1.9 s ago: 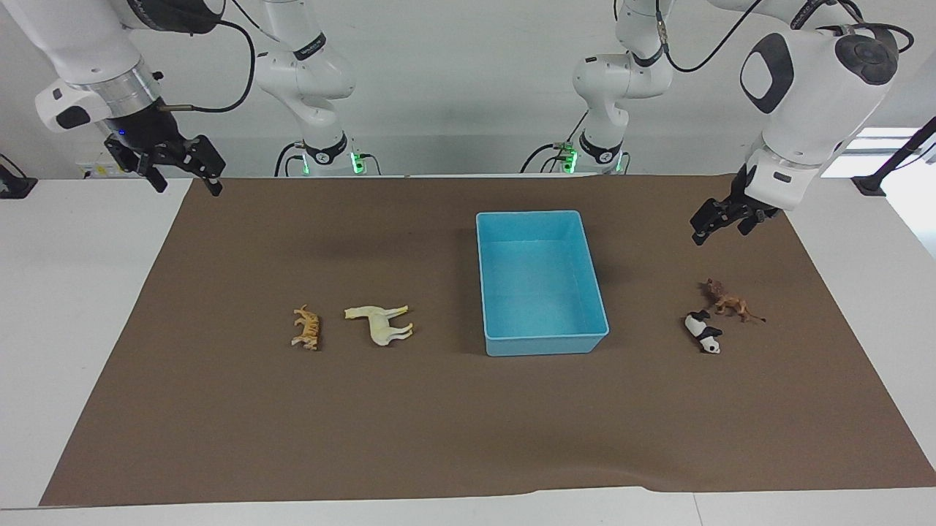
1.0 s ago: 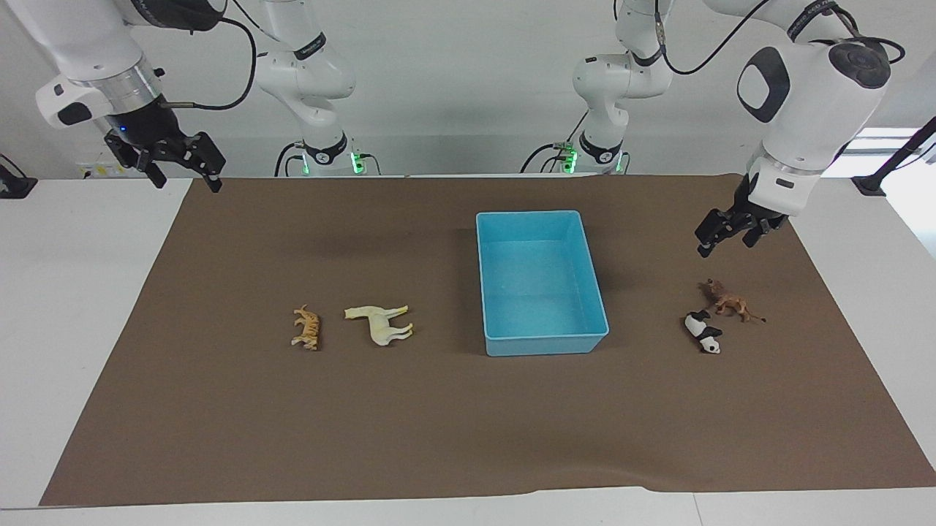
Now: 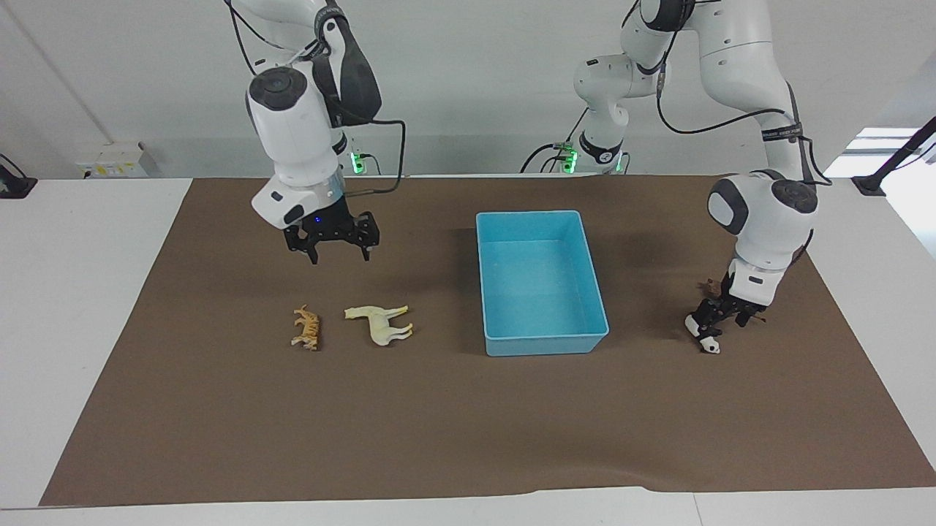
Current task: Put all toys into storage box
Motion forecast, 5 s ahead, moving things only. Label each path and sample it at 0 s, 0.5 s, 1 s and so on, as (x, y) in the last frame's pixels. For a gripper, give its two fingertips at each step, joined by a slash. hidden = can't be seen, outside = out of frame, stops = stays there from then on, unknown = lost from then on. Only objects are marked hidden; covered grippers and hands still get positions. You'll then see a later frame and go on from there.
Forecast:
cream toy horse: (380, 323) (380, 323) (380, 323) (380, 323) (380, 325) (395, 300) (475, 280) (540, 288) (546, 310) stops
toy panda: (703, 332) (703, 332) (702, 335) (621, 302) (562, 293) (540, 294) stops
robot's left gripper: (705, 336)/(741, 326) (694, 339)/(726, 330) (691, 340)/(710, 333) (638, 308)/(656, 297) (549, 290)/(570, 277) (657, 293)/(684, 272) (732, 304)/(752, 283) (732, 304)/(748, 282) (732, 307)/(741, 283) (732, 308)/(736, 296) (731, 312)/(735, 297)
robot's right gripper: (316, 260)/(364, 257) (351, 309)/(395, 305) (356, 326)/(397, 322) (358, 327)/(397, 323) (370, 333)/(388, 331) (359, 319)/(379, 317) (478, 257)/(500, 256) (528, 295)/(548, 294) (498, 277)/(542, 280) (338, 278)/(389, 288) (272, 322)/(313, 335)

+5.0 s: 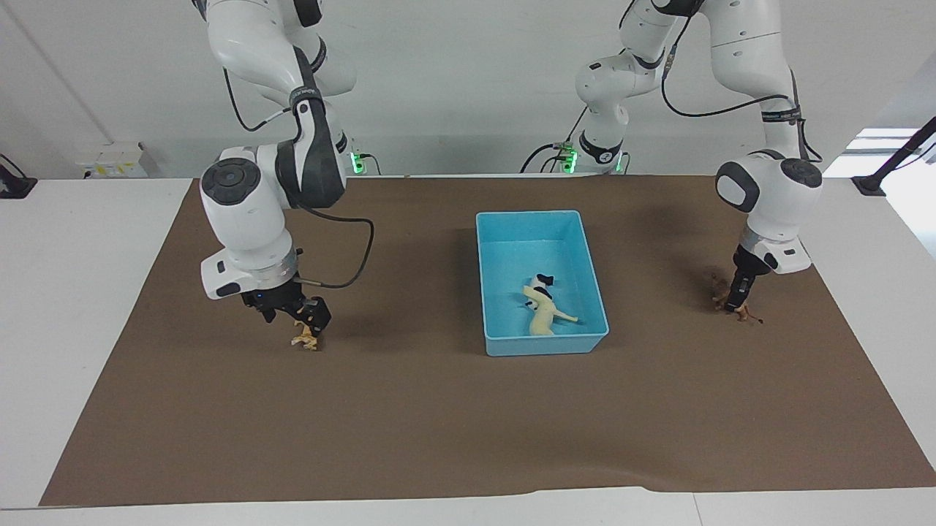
orange toy tiger: (306, 327) (306, 329) (306, 330) (302, 334) (304, 334) (399, 299) (519, 276) (550, 281) stops
brown toy lion: (733, 302) (710, 308) (687, 314) (561, 317) (507, 314) stops
robot's left gripper: (731, 311)/(735, 297) (716, 320)/(718, 311) (694, 333)/(695, 322) (564, 314)/(570, 299) (591, 310)/(605, 281) (689, 258)/(718, 239) (695, 217)/(736, 206) (692, 213)/(736, 207) stops
robot's right gripper: (273, 320)/(315, 334) (285, 322)/(323, 332) (287, 330)/(327, 334) (294, 336)/(313, 337) (298, 336)/(312, 337) (377, 295)/(394, 296) (530, 271)/(545, 271) (526, 285)/(556, 286) (448, 276)/(497, 280) (266, 281)/(325, 279) (167, 227)/(222, 232)

